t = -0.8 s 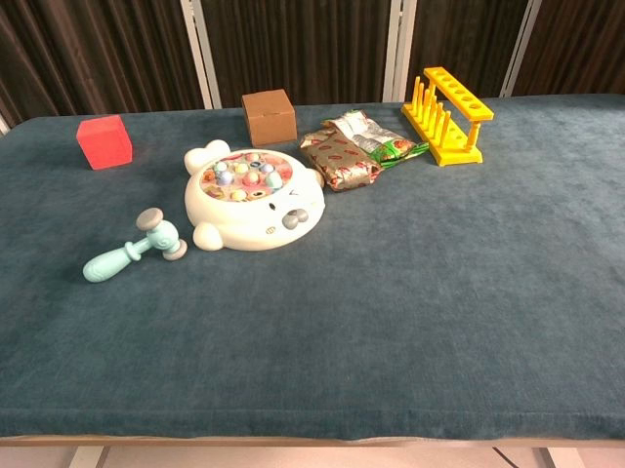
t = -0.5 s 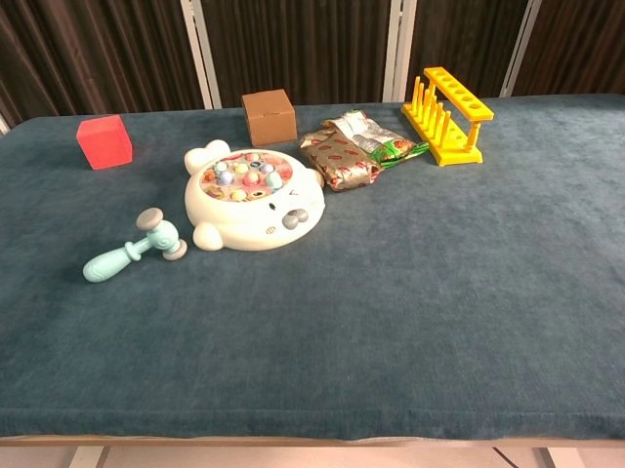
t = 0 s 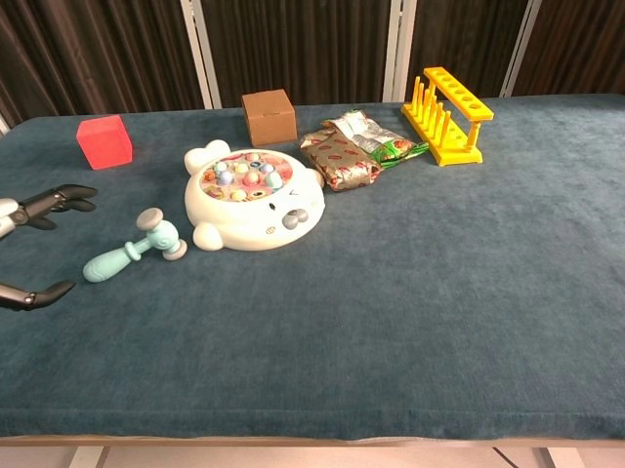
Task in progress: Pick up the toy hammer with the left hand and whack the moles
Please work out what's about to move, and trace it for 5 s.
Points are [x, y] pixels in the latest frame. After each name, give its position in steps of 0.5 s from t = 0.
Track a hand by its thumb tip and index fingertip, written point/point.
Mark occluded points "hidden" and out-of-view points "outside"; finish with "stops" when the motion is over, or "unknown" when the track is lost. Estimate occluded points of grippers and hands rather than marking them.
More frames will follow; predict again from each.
light blue toy hammer: [139, 248] [139, 248] [139, 248] [139, 248] [139, 248] [139, 246] [139, 244] [134, 238] [132, 215] [140, 169] [175, 125]
left robot hand: [75, 283]/[97, 192] [119, 264]/[134, 201] [136, 263]/[141, 229] [147, 257]/[145, 235] [149, 253]/[145, 237] [149, 251]/[145, 238] [148, 248]/[144, 237] [143, 242]/[137, 232] [140, 219]/[133, 209] [147, 171]/[140, 161] [184, 127]/[176, 119]

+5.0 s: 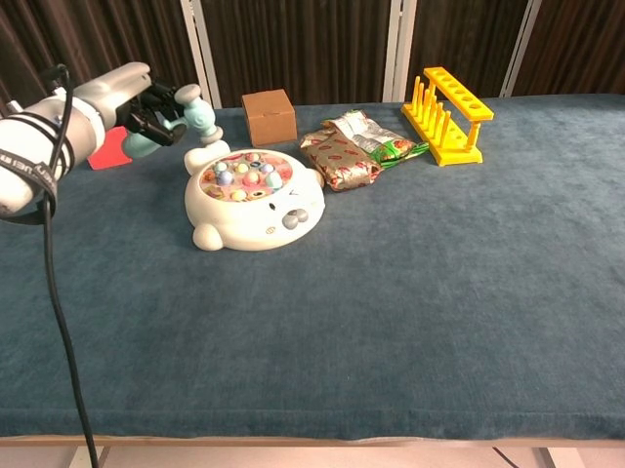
light blue toy hammer: [175, 125] [185, 149] [199, 153] [215, 152] [221, 164] [227, 147] [173, 196] [140, 232] [140, 242] stops
left robot hand: [184, 127]/[176, 119] [195, 152]/[191, 141] [209, 154]/[206, 143] [225, 153]/[221, 143] [230, 165]/[227, 154] [236, 148]/[232, 138] [183, 199]/[178, 188] [149, 237]/[145, 225] [146, 248]/[146, 234] [143, 248]/[153, 221] [141, 247]/[162, 204]

